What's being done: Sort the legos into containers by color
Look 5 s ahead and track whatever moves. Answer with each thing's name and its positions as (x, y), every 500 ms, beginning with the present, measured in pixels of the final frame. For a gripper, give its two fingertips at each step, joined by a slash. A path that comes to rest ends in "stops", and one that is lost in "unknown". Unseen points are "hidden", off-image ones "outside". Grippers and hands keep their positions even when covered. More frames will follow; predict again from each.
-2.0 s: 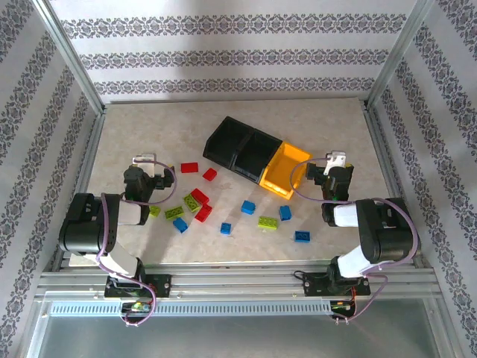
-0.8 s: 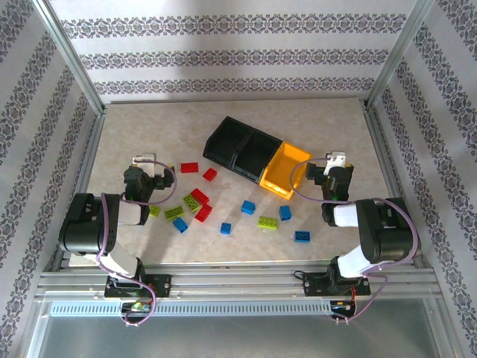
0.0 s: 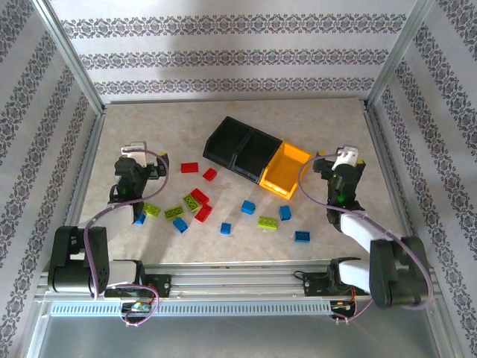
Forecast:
robot's left gripper: (135, 154)/(162, 154) (135, 158)/(159, 152) (137, 160)/(160, 152) (137, 161)/(161, 154) (137, 161)/(161, 154) (137, 161)/(160, 153) (138, 164)/(161, 157) (137, 170)/(160, 161) (125, 186)/(148, 171) (127, 217)/(148, 198) (133, 228)/(149, 210)
robot's right gripper: (325, 153)/(352, 159) (310, 169)/(335, 180) (295, 182)/(312, 190) (290, 178)/(299, 181) (293, 177)/(298, 179) (295, 170)/(300, 171) (293, 158)/(299, 159) (294, 155)/(302, 156) (291, 155)/(305, 157) (289, 149)/(313, 154) (285, 156)/(311, 160)

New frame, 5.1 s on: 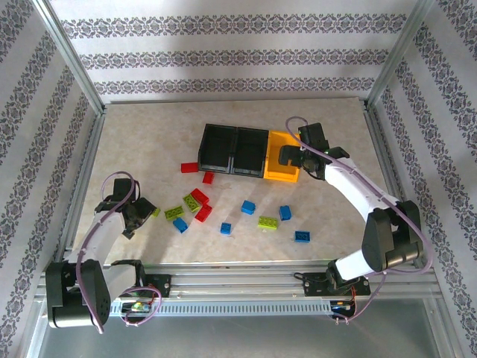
lime green lego brick: (151, 210) (153, 205) (157, 198) (159, 195) (160, 195) (160, 195) (160, 195) (160, 195) (160, 195) hidden (160, 195)
robot's left gripper: (134, 228)/(149, 211) (140, 216)/(151, 204) (143, 207)/(153, 197) (142, 205)/(152, 198) (138, 209)/(150, 200) (140, 206)/(148, 201) (138, 196)/(145, 191) (178, 170)/(186, 168) (231, 154)/(239, 154) (240, 153)/(248, 153) (243, 157)/(253, 157)
robot's right gripper: (286, 156)/(312, 160) (288, 159)/(314, 164) (286, 159)/(311, 164) (284, 159)/(309, 164) (284, 159)/(310, 164) (283, 160)/(309, 165) (283, 165)/(308, 171) (287, 167)/(313, 175) (294, 176)/(319, 185) (291, 194)/(316, 202) (282, 205)/(301, 211)

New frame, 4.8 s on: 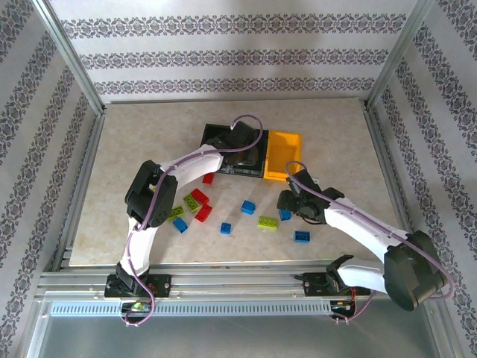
blue lego brick: (285, 213) (285, 213) (285, 212) (285, 211) hidden hidden hidden hidden hidden (255, 152) (255, 152)
robot's left gripper: (243, 155)/(252, 156) (241, 157)/(254, 157) (226, 151)/(246, 150) (190, 168)/(217, 165) (153, 171)/(179, 160) (133, 177)/(158, 163) (135, 183)/(158, 168) (137, 185)/(160, 171) (138, 185)/(161, 171) (140, 190)/(162, 177) (148, 196)/(167, 186)
robot's right gripper: (284, 202)/(306, 209) (279, 209)/(297, 215) (280, 211)/(294, 216) (279, 209)/(286, 211) (267, 183)/(274, 185) (250, 156)/(258, 156) (246, 150)/(253, 150) (248, 151)/(257, 151) (248, 150)/(260, 150) (247, 146)/(264, 147) (254, 157)/(280, 160)

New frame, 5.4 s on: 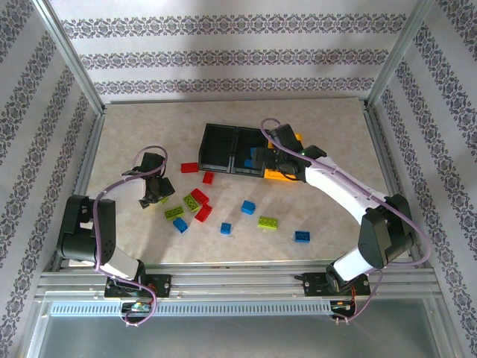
robot's left gripper: (150, 200)/(167, 191) (153, 201)/(163, 197) (158, 191)/(167, 188) (184, 159)/(194, 157) (156, 186)/(170, 182) (154, 194)/(168, 189) (158, 197)/(166, 195) (160, 189)/(167, 187) (201, 154)/(208, 154) (211, 149)/(220, 149) (211, 151)/(223, 150)
robot's right gripper: (259, 159)/(285, 162) (261, 158)/(287, 162) (265, 160)/(291, 165) (271, 166)/(298, 172) (274, 165)/(301, 172) (274, 165)/(300, 172) (273, 166)/(300, 172) (273, 166)/(300, 172) (272, 166)/(299, 173) (274, 173)/(300, 180) (266, 182)/(293, 187)

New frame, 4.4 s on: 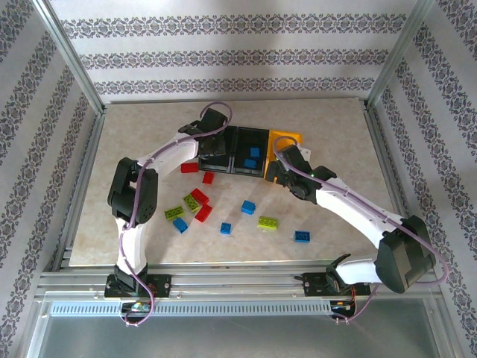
blue lego brick: (248, 207) (248, 207) (248, 207) (248, 207) (250, 206) (253, 205) hidden hidden hidden (247, 156) hidden
robot's left gripper: (212, 149)/(219, 149) (211, 150)/(223, 149) (200, 150)/(217, 148) (172, 167)/(198, 162) (163, 172)/(188, 164) stops
robot's right gripper: (274, 171)/(300, 178) (269, 180)/(296, 186) (250, 195)/(275, 196) (243, 207)/(264, 205) (242, 207)/(257, 205) (245, 204)/(260, 203) (247, 205)/(259, 204) (244, 200)/(256, 200) (243, 164)/(255, 163) (245, 147)/(259, 145) (242, 146)/(261, 143)

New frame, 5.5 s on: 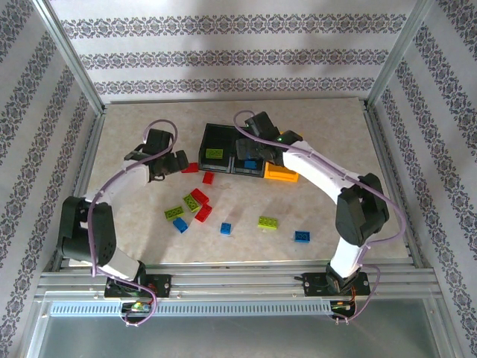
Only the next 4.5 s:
long red lego brick: (189, 168) (189, 168) (190, 171) (191, 184) (192, 186) (191, 188) (192, 187) (193, 184) (194, 180) (227, 174)
robot's left gripper: (157, 169)/(181, 162) (160, 161)/(183, 155) (163, 164)/(186, 160) (162, 184)/(184, 180) (172, 171)/(192, 172) (182, 179)/(200, 185) (182, 182)/(195, 186) (181, 185)/(191, 186) (186, 184)/(193, 184) (224, 174)/(231, 173)
robot's right gripper: (245, 148)/(271, 146) (256, 156)/(284, 156) (261, 159)/(289, 160) (260, 160)/(287, 162) (259, 161)/(286, 163) (259, 162)/(287, 163) (260, 162)/(288, 164) (261, 162)/(288, 164) (262, 161)/(290, 163) (276, 160)/(304, 165)

